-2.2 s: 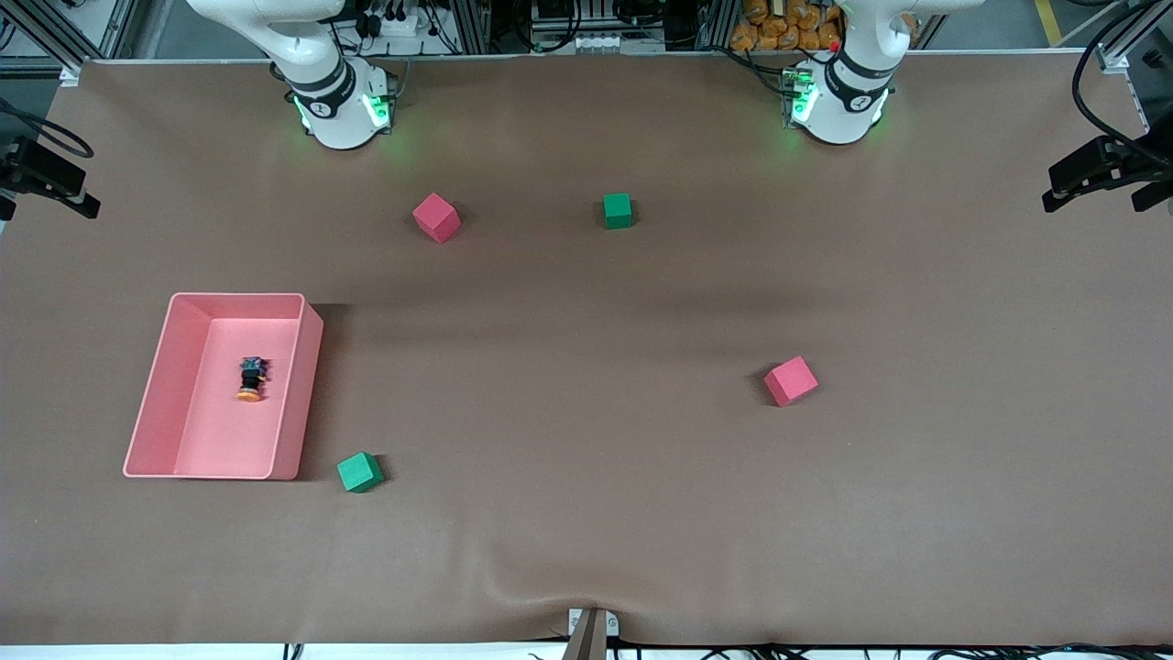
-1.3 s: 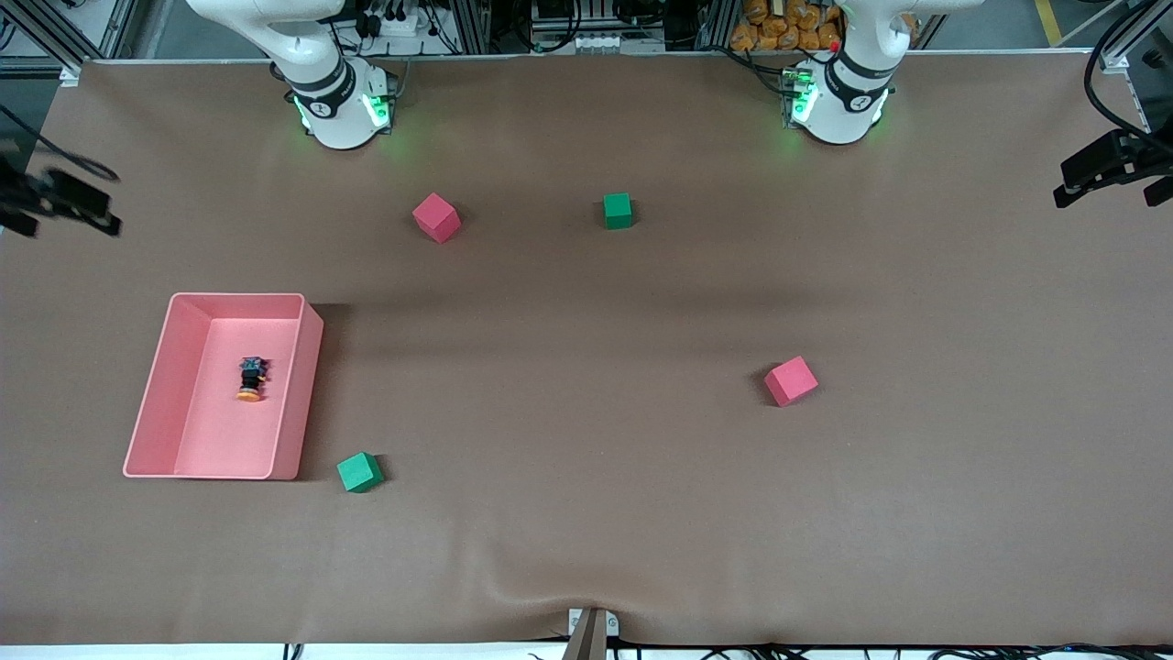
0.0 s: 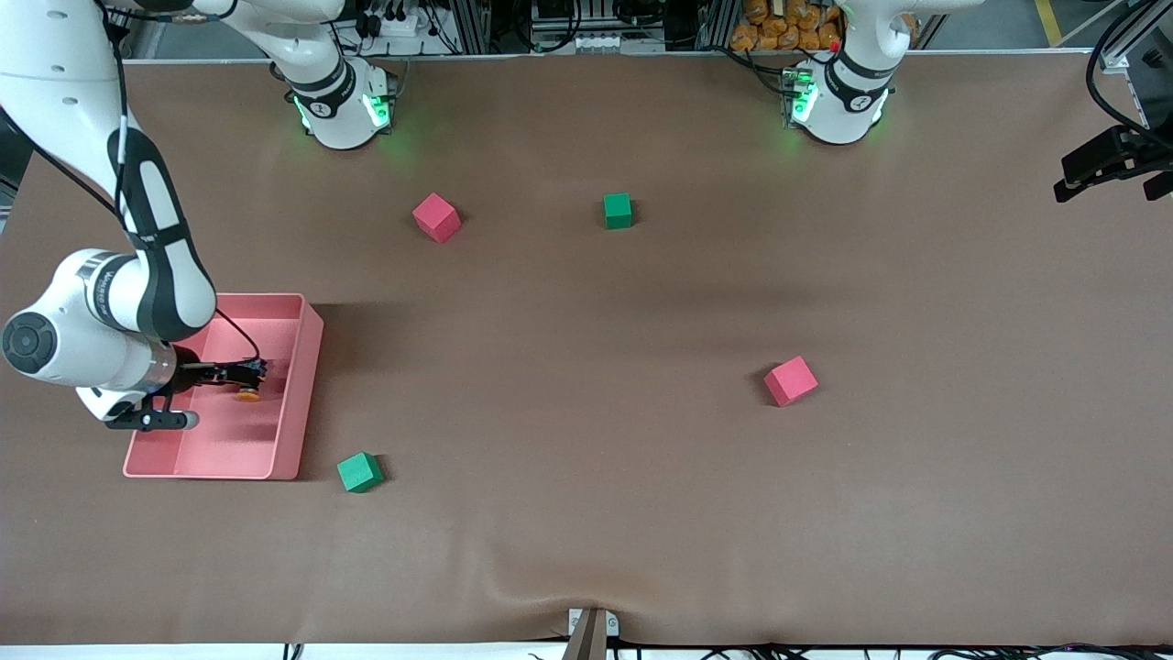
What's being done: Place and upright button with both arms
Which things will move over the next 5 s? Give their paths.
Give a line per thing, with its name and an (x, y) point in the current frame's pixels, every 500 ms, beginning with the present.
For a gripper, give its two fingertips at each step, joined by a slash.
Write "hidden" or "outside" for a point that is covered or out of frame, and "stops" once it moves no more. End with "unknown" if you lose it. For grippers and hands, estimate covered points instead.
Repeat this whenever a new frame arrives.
black push button with orange cap: (251, 378) (251, 378) (248, 378) (229, 378) (229, 374) (392, 372) (558, 350) (618, 335) stops
robot's left gripper: (1060, 196)/(1144, 192) (1067, 195)/(1151, 191) (1072, 194)/(1156, 191) (1072, 192)/(1156, 189) (1074, 191)/(1158, 188) (1083, 189)/(1168, 187) (1077, 190)/(1159, 188) (1063, 193)/(1144, 193) (1006, 228)/(1079, 231) (947, 256)/(1013, 264) (841, 272)/(900, 277)
robot's right gripper: (200, 379)/(247, 379) (223, 381)/(268, 381) (239, 383)/(259, 383) (221, 384)/(240, 383) (211, 377)/(232, 376) (387, 378)/(409, 379) (556, 356)/(577, 356) (612, 341)/(631, 339) (604, 349)/(639, 347) (506, 407)/(561, 412) (242, 383)/(304, 385)

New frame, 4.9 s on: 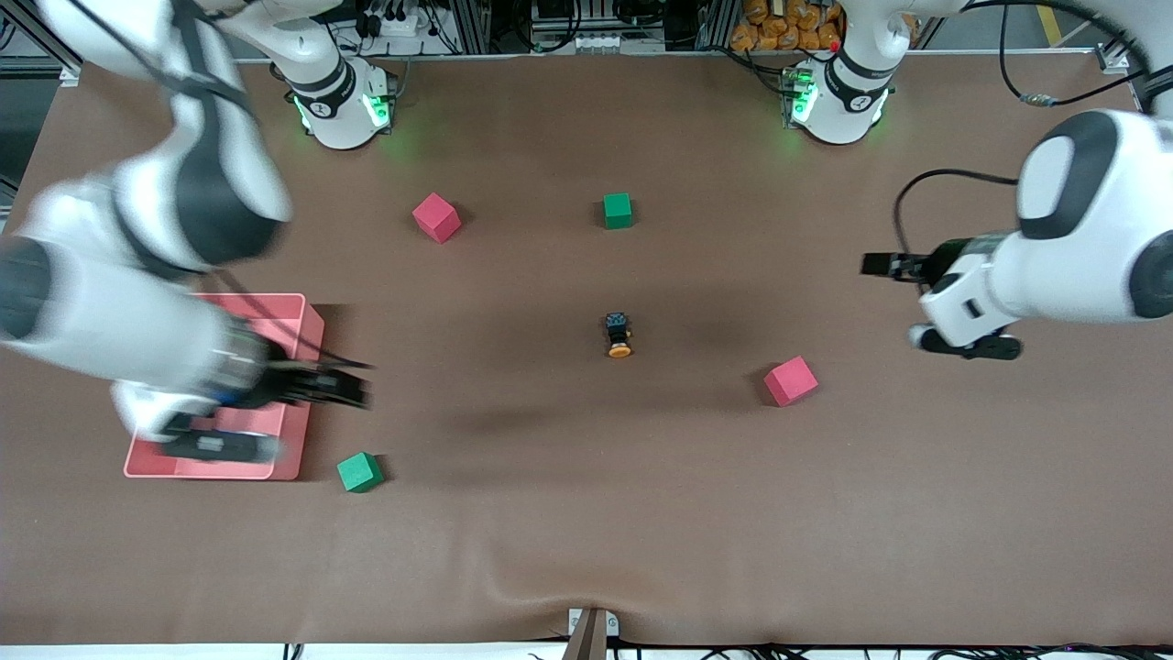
black push button with orange cap: (618, 334) (618, 334) (618, 334) (618, 334) hidden hidden hidden hidden hidden hidden (590, 352)
robot's left gripper: (866, 267)/(925, 274) (764, 299)/(821, 303) (664, 331)/(715, 328) (609, 338)/(657, 333) (599, 332)/(640, 327) (599, 328)/(634, 324) (598, 321)/(629, 318) (602, 320)/(626, 317) (606, 321)/(626, 320) (606, 330)/(627, 325) (581, 347)/(602, 342)
robot's right gripper: (301, 398)/(362, 401) (86, 315)/(154, 325) (46, 230)/(121, 243) (70, 230)/(143, 241) (72, 229)/(148, 234) (53, 231)/(130, 232) stops

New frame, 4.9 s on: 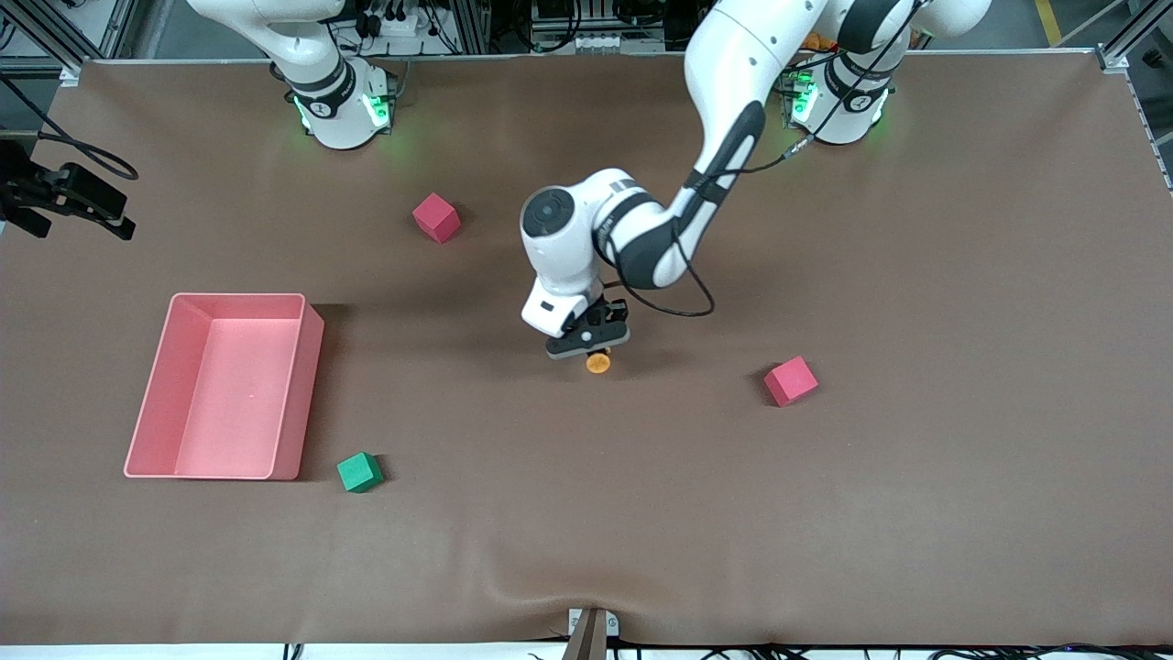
black push button with orange cap: (598, 356) (566, 340) stops
robot's left gripper: (584, 345)/(604, 340) (558, 343)/(579, 336) (546, 345)/(567, 339) (557, 350)/(576, 345) (543, 341)/(585, 329) (538, 288)/(576, 263) (539, 258)/(586, 227) (696, 302)/(745, 259) (872, 313)/(934, 278) (1022, 283)/(1103, 271) (1003, 225)/(1081, 217)

